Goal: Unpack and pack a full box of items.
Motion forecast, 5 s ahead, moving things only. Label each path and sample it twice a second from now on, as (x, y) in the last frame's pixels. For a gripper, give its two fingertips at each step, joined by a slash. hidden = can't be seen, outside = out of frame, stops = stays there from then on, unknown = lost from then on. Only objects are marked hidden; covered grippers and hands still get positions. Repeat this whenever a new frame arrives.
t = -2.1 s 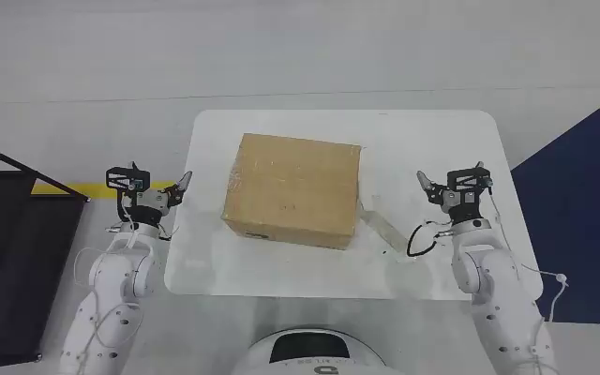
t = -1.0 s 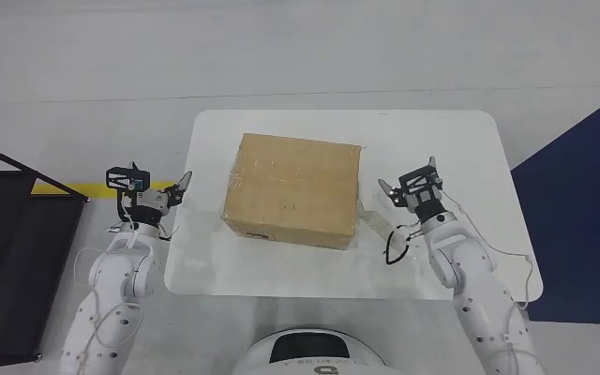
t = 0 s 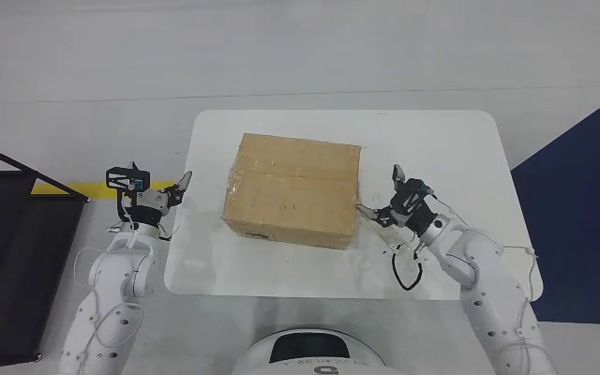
brown cardboard box: (292, 191) (290, 189) (289, 189) (288, 188) (288, 187) (286, 189) (285, 192) (284, 197) stops
robot's right gripper: (352, 211)/(389, 168) (348, 206)/(386, 166) (343, 202)/(382, 162) (350, 245)/(369, 188) (355, 203)/(394, 162) (333, 189)/(373, 149) (331, 223)/(364, 171) (333, 245)/(365, 193) (343, 233)/(379, 184) (330, 200)/(365, 152) (331, 176)/(373, 133)

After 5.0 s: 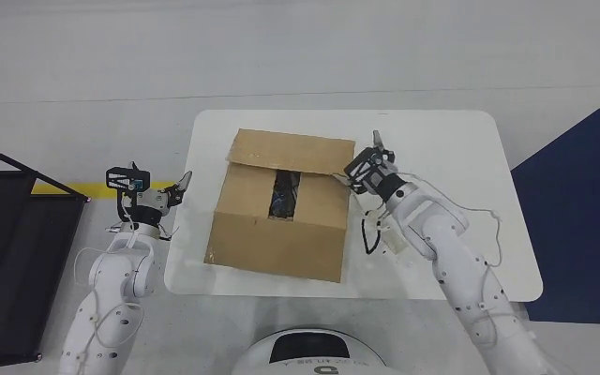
brown cardboard box: (284, 200) (289, 200) (287, 192) (285, 184) (284, 181) (286, 180) (290, 175) (291, 167) stops
clear water bottle with blue label: (274, 199) (277, 199) (276, 191) (274, 184) (273, 180) (275, 178) stops
small white spray bottle: hidden (300, 195) (299, 188) (298, 181) (296, 178) (298, 176) stops
robot's right gripper: (331, 176)/(373, 133) (330, 121)/(384, 82) (335, 205)/(355, 150) (327, 181)/(355, 131) (329, 175)/(359, 125) (325, 169)/(352, 120) (330, 117)/(378, 76) (333, 104)/(377, 70) (317, 113)/(358, 78) (315, 127)/(352, 88) (314, 130)/(351, 90)

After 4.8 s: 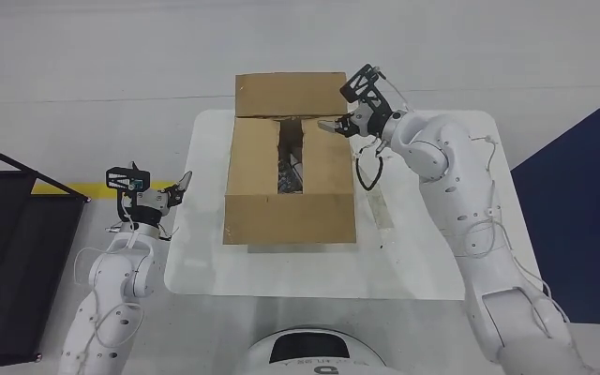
robot's left gripper: (130, 164)/(192, 173) (130, 164)/(193, 173) (130, 164)/(193, 173) (130, 165)/(193, 173) (162, 157)/(219, 174) (191, 159)/(244, 179) (112, 175)/(169, 167) (81, 176)/(143, 163) (149, 141)/(220, 155) (235, 138)/(290, 166) (247, 135)/(297, 161)
robot's right gripper: (315, 127)/(352, 88) (283, 159)/(308, 112) (289, 176)/(300, 125) (260, 158)/(275, 107) (241, 148)/(257, 94) (236, 151)/(252, 97) (230, 180)/(235, 125) (234, 138)/(252, 85) (342, 119)/(387, 86) (373, 143)/(422, 128) (348, 165)/(391, 138)

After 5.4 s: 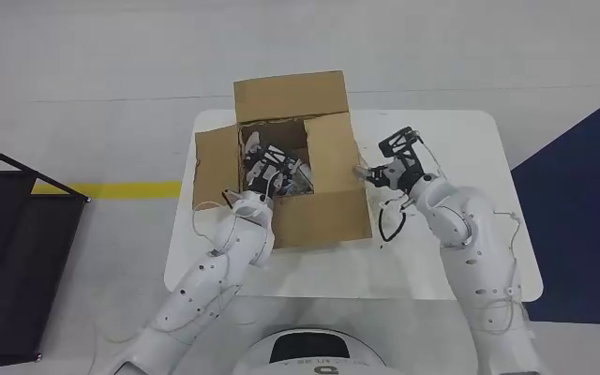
robot's left gripper: (249, 133)/(298, 161) (245, 138)/(294, 166) (246, 140)/(293, 168) (268, 147)/(314, 177) (297, 131)/(350, 164) (332, 132)/(381, 170) (216, 117)/(283, 133) (176, 136)/(241, 146) (234, 141)/(287, 167) (257, 141)/(308, 168) (239, 135)/(293, 160)
robot's right gripper: (349, 171)/(391, 142) (359, 180)/(401, 156) (342, 202)/(377, 165) (353, 200)/(390, 167) (372, 195)/(412, 165) (429, 209)/(477, 191) (399, 156)/(462, 124) (388, 153)/(447, 122) (372, 155)/(424, 133) (340, 189)/(376, 156) (351, 183)/(389, 152)

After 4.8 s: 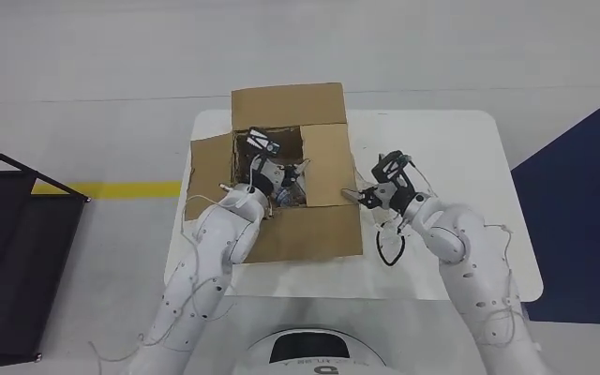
robot's left gripper: (257, 136)/(310, 163) (243, 140)/(293, 165) (268, 133)/(320, 156) (309, 127)/(361, 159) (321, 131)/(369, 163) (306, 124)/(358, 153) (198, 129)/(260, 139) (142, 162)/(196, 157) stops
robot's right gripper: (338, 194)/(374, 159) (356, 177)/(398, 152) (339, 190)/(375, 159) (414, 189)/(448, 157) (432, 206)/(457, 163) (432, 206)/(457, 163) (432, 206)/(457, 163) (432, 206)/(457, 163) (369, 201)/(400, 147) (327, 181)/(362, 148) (327, 173)/(359, 155)

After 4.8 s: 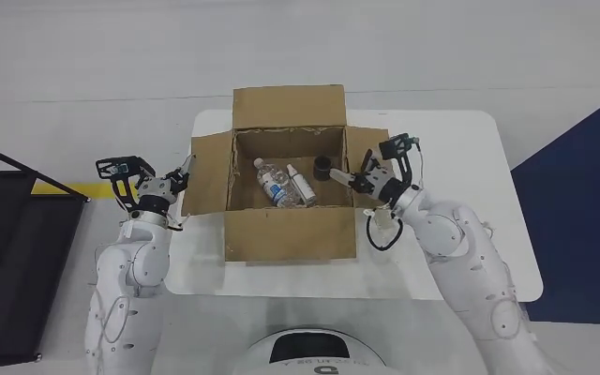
robot's right gripper: (327, 174)/(361, 154) (327, 173)/(359, 155) (293, 182)/(325, 141) (274, 184)/(305, 142) (277, 179)/(315, 152) (283, 178)/(325, 154) (288, 173)/(330, 149) (293, 177)/(335, 155) (298, 173)/(321, 160) (299, 169)/(317, 159) (291, 159)/(309, 150)

